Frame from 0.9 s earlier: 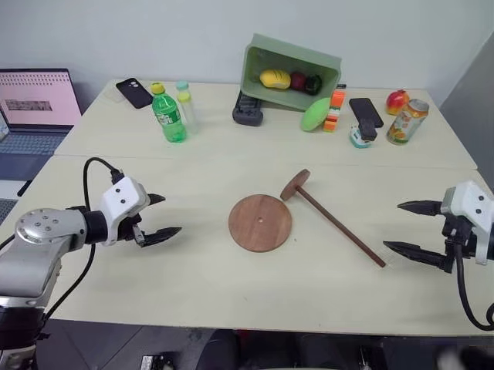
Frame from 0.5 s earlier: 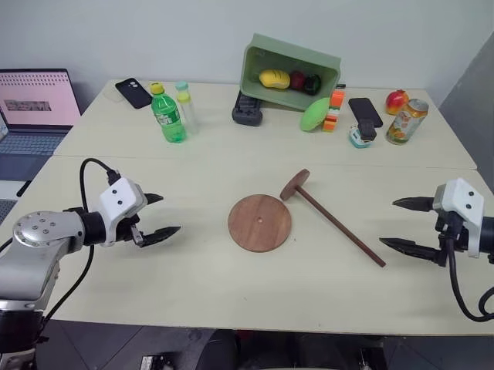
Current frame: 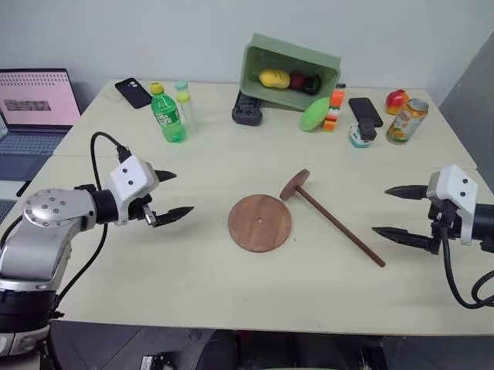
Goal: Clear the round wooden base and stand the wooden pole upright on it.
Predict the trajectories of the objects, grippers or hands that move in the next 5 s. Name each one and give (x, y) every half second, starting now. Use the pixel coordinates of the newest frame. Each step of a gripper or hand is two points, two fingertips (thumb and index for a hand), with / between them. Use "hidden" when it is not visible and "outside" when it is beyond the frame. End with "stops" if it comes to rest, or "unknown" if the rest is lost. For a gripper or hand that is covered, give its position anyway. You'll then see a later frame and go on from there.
wooden pole with disc top: (327, 214) (326, 214) (325, 213) (324, 212) (308, 195) (283, 168) (258, 141) (250, 152) (246, 159) (245, 163) (245, 164)
left gripper: (177, 175)/(194, 207) (263, 187)/(271, 227) (266, 191)/(273, 229) (269, 194)/(275, 232) (254, 197)/(261, 235) (229, 200)/(236, 238) (205, 203)/(211, 241) (208, 203)/(215, 241) stops
right gripper: (384, 192)/(371, 228) (339, 185)/(325, 215) (327, 187)/(315, 213) (314, 190)/(305, 210) (295, 180)/(287, 193) (271, 158)/(263, 168) (247, 136)/(239, 143) (240, 148)/(231, 153) (237, 155)/(228, 160) (236, 159)/(227, 165) (236, 160)/(228, 166)

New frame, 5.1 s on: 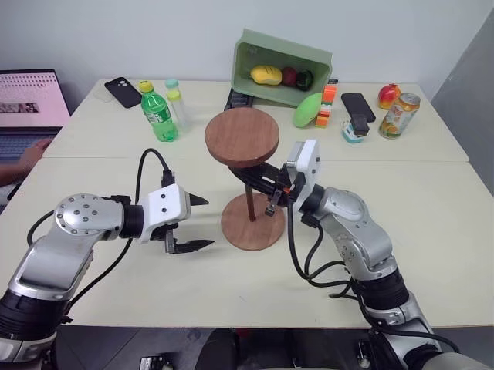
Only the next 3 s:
right gripper: (236, 160)/(228, 166) (236, 161)/(228, 166) (236, 164)/(228, 170) (238, 164)/(230, 169) (241, 161)/(234, 167) (248, 173)/(239, 181) (254, 190)/(242, 202)
human hand: (27, 148)/(47, 139) (13, 136)/(36, 126) outside outside outside outside outside

